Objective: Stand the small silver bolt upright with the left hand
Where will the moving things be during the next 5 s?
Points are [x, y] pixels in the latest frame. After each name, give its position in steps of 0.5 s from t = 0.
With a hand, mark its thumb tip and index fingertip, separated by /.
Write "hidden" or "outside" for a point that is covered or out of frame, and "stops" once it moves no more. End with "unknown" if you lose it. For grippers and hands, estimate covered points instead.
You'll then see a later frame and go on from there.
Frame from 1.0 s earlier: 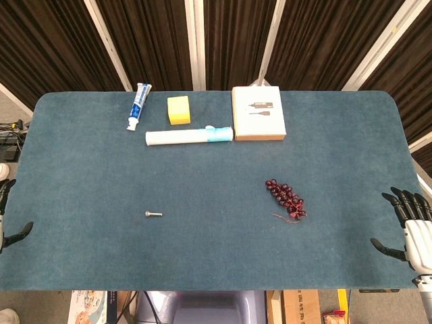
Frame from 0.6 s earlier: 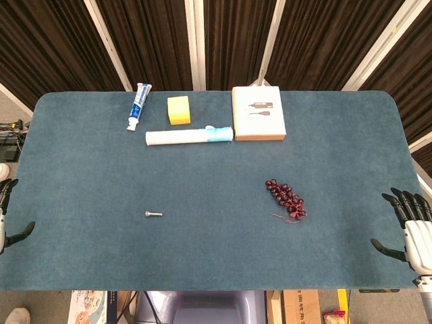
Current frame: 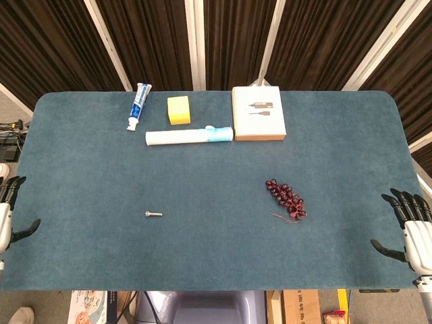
left robot hand: [39, 220]/[26, 178] [72, 201]/[71, 166] [110, 209]/[114, 180] [131, 215]/[135, 191] [147, 218]/[151, 199] [156, 218]/[160, 204] [160, 218]/[164, 208] [160, 218]/[164, 211] stops

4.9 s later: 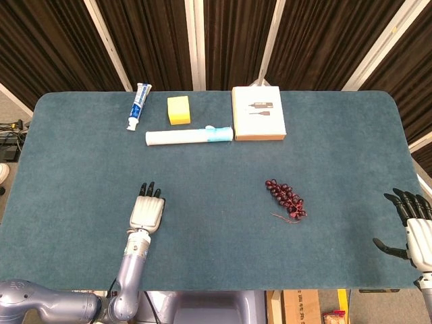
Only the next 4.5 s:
left robot hand: [159, 217]/[161, 212] [161, 216]/[162, 211] [160, 214]/[161, 209] [160, 214]/[161, 209] [157, 216]/[158, 211] [154, 219]/[156, 214] [149, 219]/[155, 205] [132, 212]/[140, 182] [54, 218]/[47, 180] [38, 232]/[30, 193]
right robot hand: [373, 239]/[384, 194] [373, 239]/[383, 194] [370, 239]/[381, 194] [370, 239]/[379, 194] [369, 239]/[378, 195] [369, 240]/[378, 195] [369, 240]/[378, 196] [368, 240]/[377, 196] [366, 240]/[375, 196] [365, 242]/[373, 196]

